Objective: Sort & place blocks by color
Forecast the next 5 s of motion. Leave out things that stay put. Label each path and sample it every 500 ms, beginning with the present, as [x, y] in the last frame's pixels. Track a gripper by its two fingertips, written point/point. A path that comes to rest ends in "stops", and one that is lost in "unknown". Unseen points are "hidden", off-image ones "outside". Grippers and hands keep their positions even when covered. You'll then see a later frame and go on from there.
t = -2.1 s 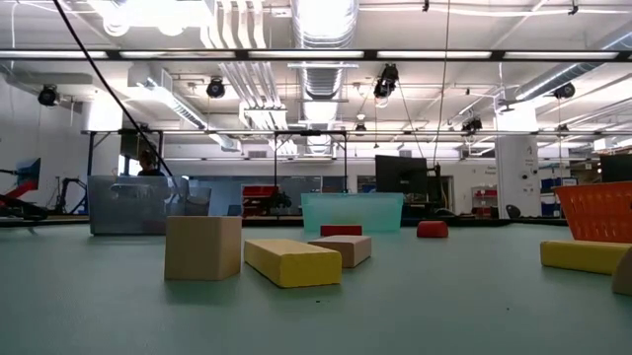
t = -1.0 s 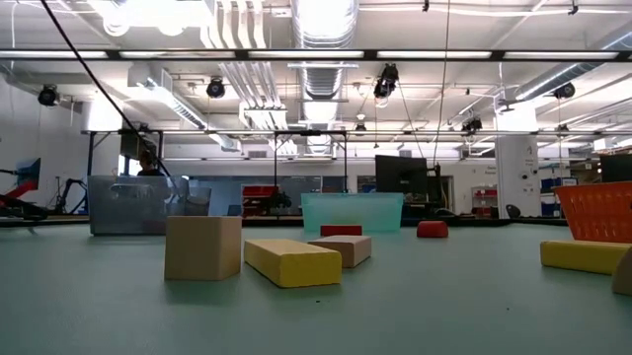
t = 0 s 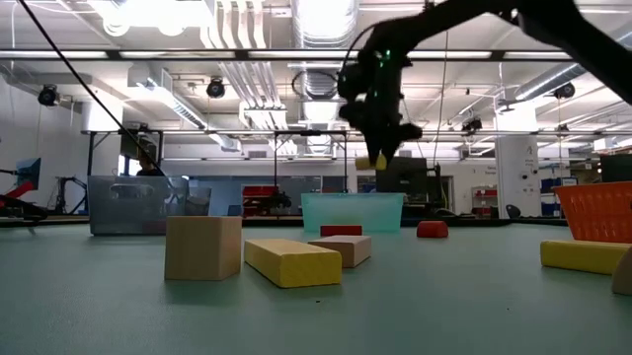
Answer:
yellow cylinder block: [371, 163] [372, 190] [370, 192] [370, 195] [368, 199] [354, 208] [341, 217] stops
red half-round block: [433, 230] [433, 230] [433, 230] [433, 230] [433, 230] [433, 230] [433, 230] [433, 230] [434, 230] [432, 223] [418, 191]
robot's right gripper: [375, 163]/[383, 165] [376, 190]/[384, 192] [371, 192]/[380, 194] [370, 192]/[380, 193] [368, 191]/[381, 194] [375, 149]/[389, 154] [388, 106]/[402, 115] [426, 184]/[439, 187] [426, 237]/[440, 236] [428, 239]/[438, 238] [403, 190]/[413, 195]

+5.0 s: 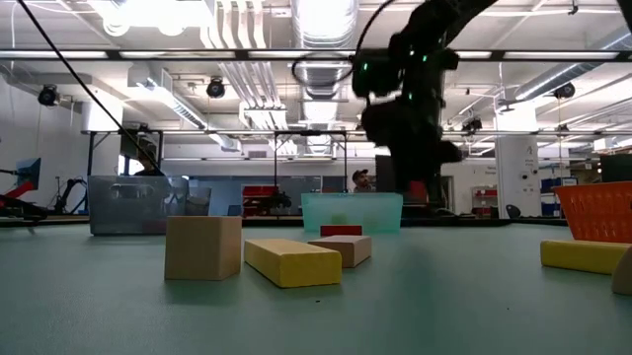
red half-round block: [418, 191] hidden hidden hidden hidden hidden hidden hidden hidden [240, 32] [213, 77]
robot's left gripper: outside outside outside outside outside outside outside outside outside [250, 15]/outside [153, 132]/[170, 131]
robot's right gripper: [403, 190]/[413, 195] [342, 16]/[346, 38] outside outside outside outside outside outside outside outside outside

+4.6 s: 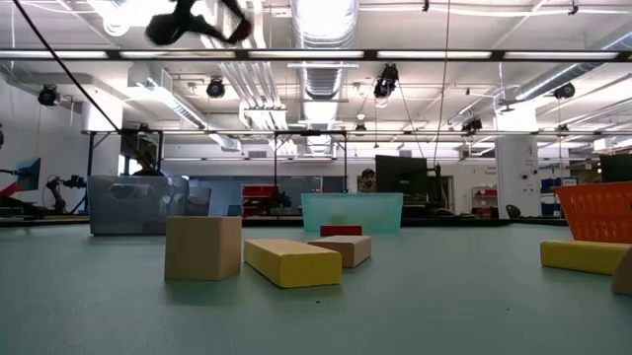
red half-round block: [240, 32] [206, 89] [172, 146] [144, 191] [133, 216] [130, 222] stops
flat natural wood block: [340, 250] [340, 250] [340, 250] [340, 250] [340, 250] [340, 250] [340, 250] [340, 250] [341, 250] [340, 250] [351, 238]
robot's left gripper: [234, 44]/[247, 29] [147, 144]/[162, 145] [138, 188]/[150, 191] [139, 191]/[150, 195] [143, 174]/[161, 177] [221, 97]/[240, 79] [255, 11]/outside outside stops
robot's right gripper: outside outside outside outside [348, 3]/[359, 32] [371, 20]/[394, 53] [413, 73]/[391, 104] [378, 200]/[341, 199] [372, 228]/[331, 226] [378, 253]/[335, 250] [372, 251]/[349, 250]

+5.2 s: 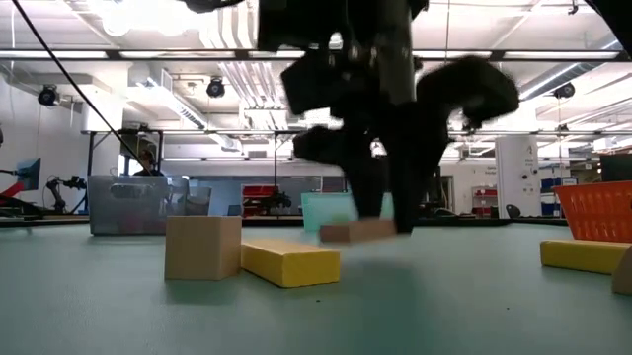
flat natural wood block: [358, 231] [396, 133] [495, 114] [607, 148] [628, 178] hidden hidden hidden hidden hidden hidden
robot's left gripper: outside outside outside outside outside outside [274, 13]/outside [254, 71]/[276, 37] [245, 34]/outside [238, 22]/outside [236, 20]/outside
robot's right gripper: [399, 226]/[377, 227] [430, 129]/[427, 138] [521, 108]/[527, 119] outside outside outside [619, 127]/outside [491, 139]/[504, 146] [390, 176]/[405, 183] [347, 205]/[354, 207] [338, 216]/[337, 216]

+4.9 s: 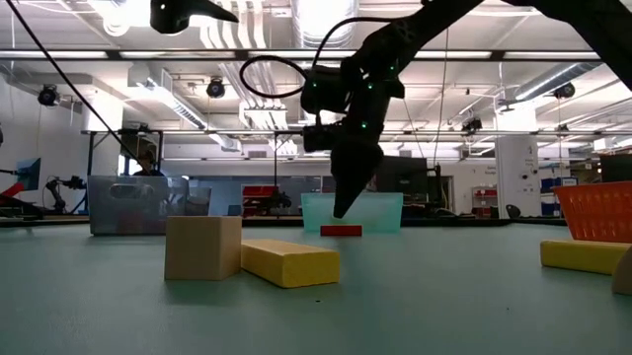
red rectangular block: [341, 231] [341, 231] [341, 231] [336, 162] [331, 89] [328, 44] hidden hidden hidden hidden hidden
robot's left gripper: [236, 20]/outside [236, 20]/outside [237, 20]/outside [238, 20]/outside outside outside outside outside outside outside [201, 115]/[212, 110]
robot's right gripper: [337, 214]/[337, 214] [340, 227]/[339, 225] [343, 236]/[342, 234] [342, 222]/[343, 222] [329, 110]/[331, 116] outside/[312, 8] outside outside outside outside outside

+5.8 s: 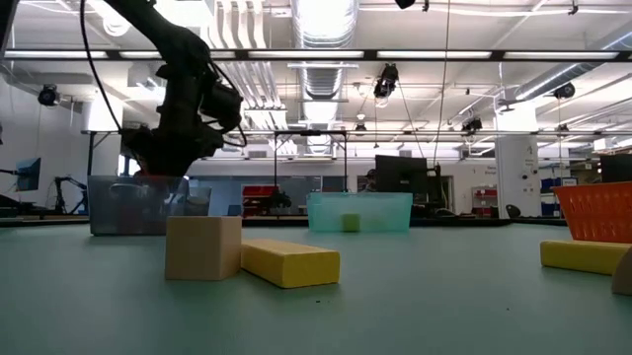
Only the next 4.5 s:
red rectangular block: [151, 180] [147, 212] [144, 227] stops
yellow rectangular block: [590, 257] [590, 257] [590, 257] [590, 257] [590, 256] [590, 251] [591, 247] [581, 237] [494, 191] [366, 129]
robot's left gripper: [159, 188]/[169, 187] [155, 189]/[170, 190] [176, 152]/[192, 148] [251, 42]/[261, 22] [254, 27]/[262, 5] [256, 30]/[264, 8] [256, 30]/[264, 8] [256, 30]/[264, 8] [255, 18]/outside [256, 13]/outside
robot's right gripper: outside outside outside/[369, 10] [446, 16]/[474, 53] [588, 114]/[613, 133] [618, 240]/[626, 235] [600, 247]/[616, 246] [583, 249]/[588, 249] [459, 180]/[464, 182] [359, 129]/[363, 132]

